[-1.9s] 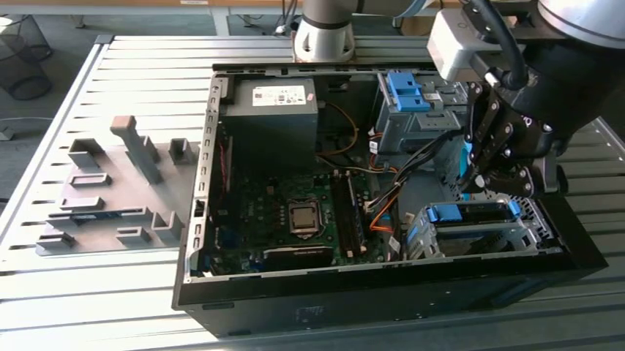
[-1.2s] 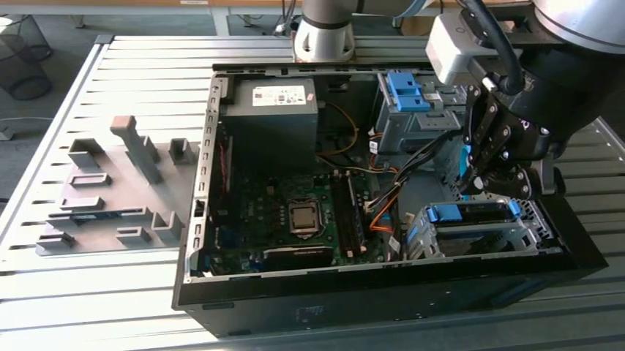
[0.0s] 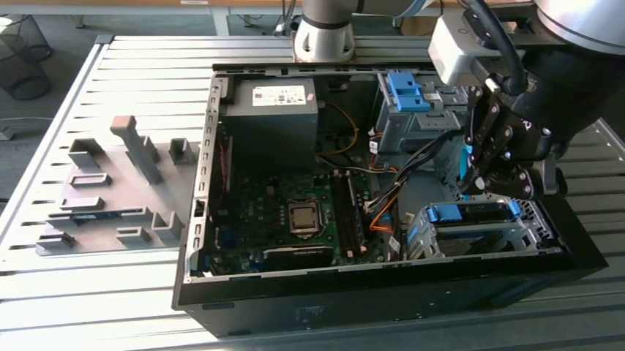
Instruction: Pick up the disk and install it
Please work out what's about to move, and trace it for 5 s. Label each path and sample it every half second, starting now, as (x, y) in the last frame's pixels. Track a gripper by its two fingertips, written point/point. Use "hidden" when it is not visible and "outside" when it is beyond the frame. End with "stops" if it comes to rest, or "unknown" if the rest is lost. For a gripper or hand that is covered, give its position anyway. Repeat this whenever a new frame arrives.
gripper: (470, 189)/(470, 190) (489, 188)/(489, 189) (508, 188)/(508, 188) (517, 188)/(517, 188) (516, 181)/(516, 182) (513, 175)/(513, 176) (512, 176)/(512, 176) (510, 170)/(510, 170) (508, 168)/(508, 168) (508, 168)/(508, 169) (502, 161)/(508, 169)

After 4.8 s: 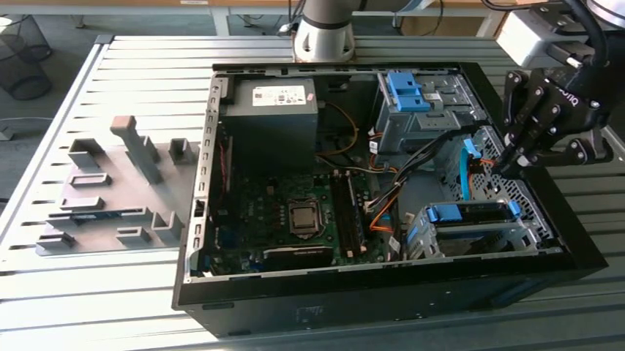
gripper: (505, 165)/(508, 169) (501, 159)/(507, 169) (498, 158)/(507, 172) (496, 156)/(505, 170) (492, 154)/(500, 167) (492, 159)/(501, 172) (493, 165)/(499, 172) stops

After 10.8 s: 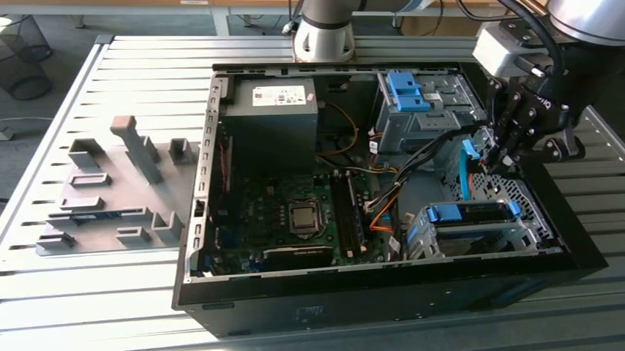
power cable with black connector: (480, 173) (477, 173) (476, 174) (476, 175) (476, 177) (476, 179) (477, 180) (477, 182) stops
gripper: (493, 166)/(495, 170) (488, 165)/(490, 169) (488, 165)/(490, 169) (489, 168)/(492, 172) (491, 172)/(494, 176) (493, 176)/(496, 181) (490, 179)/(492, 183) (488, 180)/(491, 185) (491, 187)/(493, 191) (491, 191)/(494, 195) (491, 194)/(493, 199)

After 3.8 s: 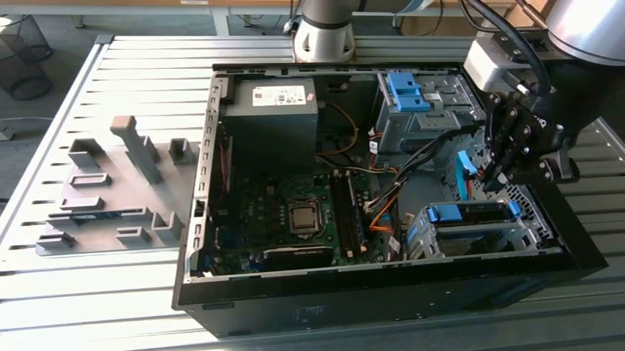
gripper: (490, 184)/(492, 188) (491, 189)/(494, 194) (491, 193)/(493, 198) (491, 195)/(493, 199) stops

